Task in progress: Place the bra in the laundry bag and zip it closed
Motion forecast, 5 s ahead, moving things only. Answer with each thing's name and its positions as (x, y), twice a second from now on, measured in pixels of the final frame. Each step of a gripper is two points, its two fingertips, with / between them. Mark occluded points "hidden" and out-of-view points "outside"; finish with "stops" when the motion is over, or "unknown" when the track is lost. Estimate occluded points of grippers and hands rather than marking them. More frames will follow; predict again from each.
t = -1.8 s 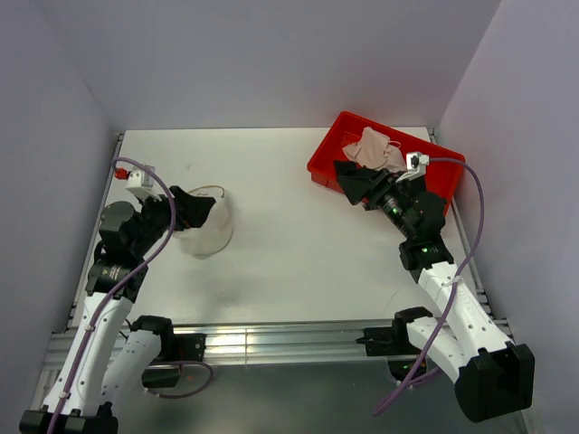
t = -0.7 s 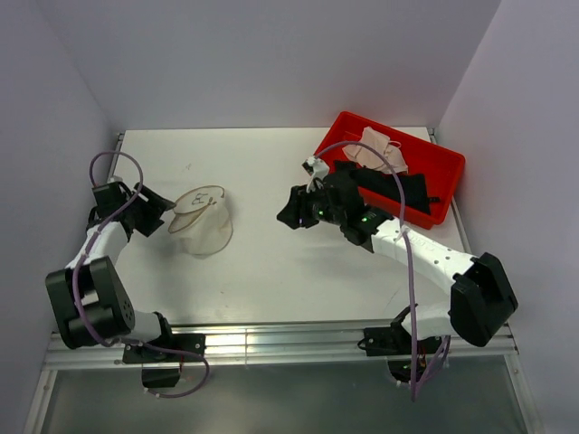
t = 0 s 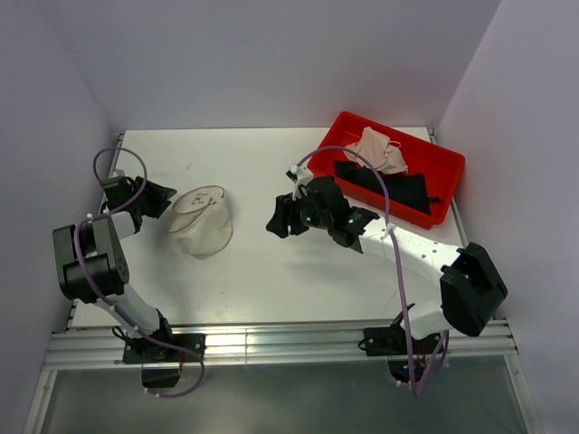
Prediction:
white mesh laundry bag: (204, 221) (204, 221) (204, 221) (215, 204) (217, 200) (212, 194) (228, 186) (253, 190) (270, 192) (276, 191) (277, 191)
robot's left gripper: (170, 201)/(174, 191) (168, 204)/(174, 191) (171, 207)/(177, 191) (181, 204)/(184, 194) (185, 209)/(188, 197) (178, 193)/(178, 193) (201, 156)/(201, 156) (269, 163)/(287, 167) (251, 167)/(274, 168) (223, 190)/(235, 186) (211, 199)/(231, 189)
robot's right gripper: (267, 227)/(280, 221) (241, 235)/(262, 229) (201, 234)/(218, 227) (236, 208)/(238, 207) (240, 218)/(252, 213) (244, 209)/(257, 204) (268, 206)/(282, 204) (288, 222)/(299, 222) (305, 220)/(316, 221) stops

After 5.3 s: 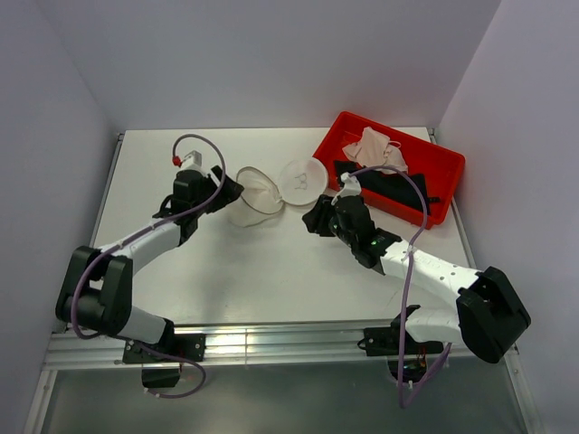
white mesh laundry bag: (277, 192) (271, 192) (251, 202) stops
pink bra: (376, 152) (376, 152) (376, 152) (376, 152) (376, 152) (380, 147) (385, 141) (381, 126) (329, 136) (294, 155) (290, 168)
robot's left gripper: (224, 197)/(242, 188) (228, 201)/(228, 201) (199, 202)/(203, 200) (196, 187)/(219, 180) (208, 212)/(230, 217) (209, 213)/(230, 219) (209, 213)/(230, 217) (222, 213)/(240, 214) (270, 206)/(281, 202) (273, 187)/(285, 183) (266, 176)/(279, 173)
robot's right gripper: (304, 217)/(316, 217) (304, 217)/(315, 218) (301, 210)/(313, 211) (339, 157)/(350, 161) (381, 156)/(392, 161) (384, 153)/(392, 157) (393, 147)/(393, 147) (400, 115)/(400, 115) (339, 135)/(339, 135) (299, 160)/(299, 160) (294, 167)/(294, 167)

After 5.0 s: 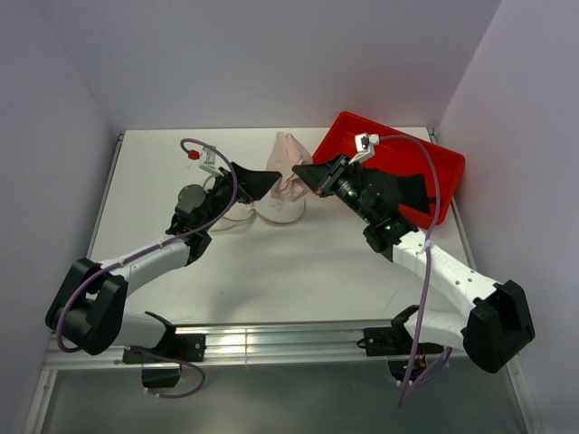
pink bra: (289, 168) (289, 166) (285, 165) (279, 170) (273, 183) (271, 211) (271, 222) (274, 228) (274, 208) (273, 203) (272, 197)
robot's left gripper: (266, 176)/(279, 173) (265, 175)/(278, 172) (263, 178)/(273, 175) (264, 170)/(265, 170) (257, 147)/(257, 147) (263, 191)/(263, 191) (267, 200)/(267, 200) (263, 198)/(267, 203) (236, 210)/(256, 230) (255, 213)/(270, 227) (265, 214)/(265, 214)
robot's right gripper: (294, 167)/(294, 167) (294, 167)/(294, 167) (293, 166)/(293, 166) (293, 168)/(293, 168) (294, 184)/(317, 176) (290, 191)/(307, 165) (280, 204)/(289, 179) (281, 194)/(281, 194) (284, 174)/(284, 174) (285, 168)/(285, 168) (296, 167)/(296, 167)

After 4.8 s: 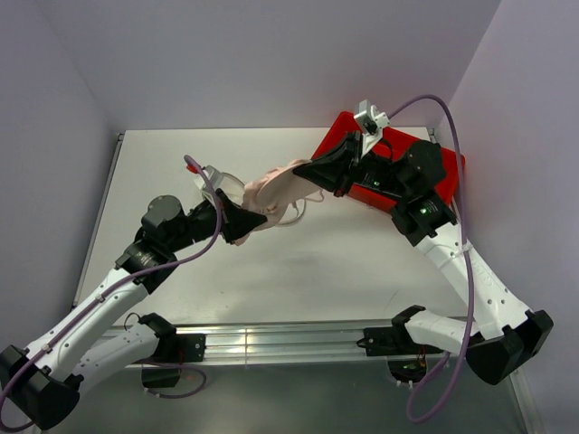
pink bra: (274, 196) (267, 199) (261, 201) (259, 214) (261, 222) (264, 207) (267, 193) (257, 185) (242, 185) (235, 187) (235, 196)
robot's left gripper: (265, 216)/(265, 216) (269, 205)/(269, 205) (256, 183)/(256, 183) (260, 211)/(260, 211) (260, 219)/(260, 219) (242, 197)/(255, 206) (191, 178)/(211, 172) (194, 200)/(210, 191) (206, 197)/(206, 197) (213, 189)/(213, 189) (221, 185)/(221, 185)
robot's right gripper: (294, 167)/(294, 167) (300, 198)/(300, 193) (296, 233)/(297, 202) (271, 204)/(275, 175) (266, 238)/(265, 212) (263, 226)/(262, 225) (262, 202)/(263, 201) (248, 170)/(249, 170) (234, 170)/(235, 170) (227, 190)/(228, 190) (225, 210)/(225, 210)

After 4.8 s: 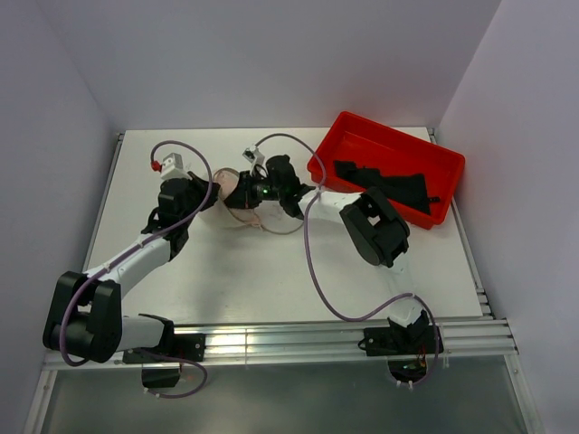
white mesh laundry bag: (252, 204) (255, 207) (257, 209) (258, 212) (260, 217) (259, 218) (254, 217) (239, 209) (219, 198) (211, 200) (221, 213)
pink bra: (234, 193) (236, 200) (237, 207) (237, 211) (236, 212) (236, 213) (232, 214) (222, 210) (209, 202) (202, 205) (199, 217)
robot's left gripper: (218, 185)/(218, 185) (227, 202)/(227, 202) (226, 206)/(226, 206) (220, 207)/(220, 207) (217, 206)/(217, 206) (218, 206)/(218, 206) (217, 207)/(217, 207) (205, 200)/(205, 200) (182, 197)/(182, 197) (171, 203)/(179, 194) (170, 197)/(184, 183)
robot's right gripper: (224, 205)/(224, 204) (229, 203)/(230, 203) (218, 193)/(235, 197) (244, 197)/(269, 198) (304, 212)/(316, 213) (310, 222)/(318, 223) (310, 224)/(310, 224) (278, 166)/(278, 166) (252, 180)/(252, 180) (248, 183)/(248, 183) (263, 183)/(281, 183)

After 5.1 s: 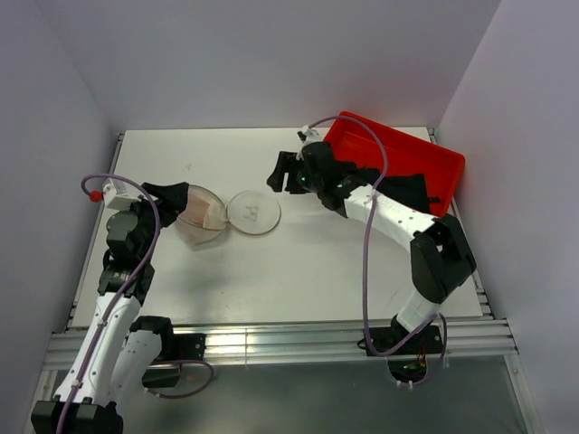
black bra: (389, 185) (389, 185) (389, 185) (389, 185) (381, 155) (352, 196) (320, 252) (293, 274) (283, 274) stops
robot's left gripper: (171, 196)/(185, 184) (227, 201)/(241, 196) (259, 218)/(274, 218) (255, 215)/(270, 216) (253, 217)/(269, 219) (247, 209)/(263, 210) (244, 201)/(262, 202) (263, 215)/(282, 217) (252, 236)/(273, 237) (245, 270)/(265, 268) (255, 271)/(270, 270)
robot's right gripper: (269, 181)/(288, 181) (332, 160)/(348, 164) (344, 164)/(358, 166) (347, 174)/(347, 174) (380, 128)/(380, 128) (380, 140)/(380, 140) (330, 187)/(334, 187) (325, 194)/(343, 195) (318, 232)/(332, 232) (302, 246)/(317, 244) (301, 245)/(316, 244)

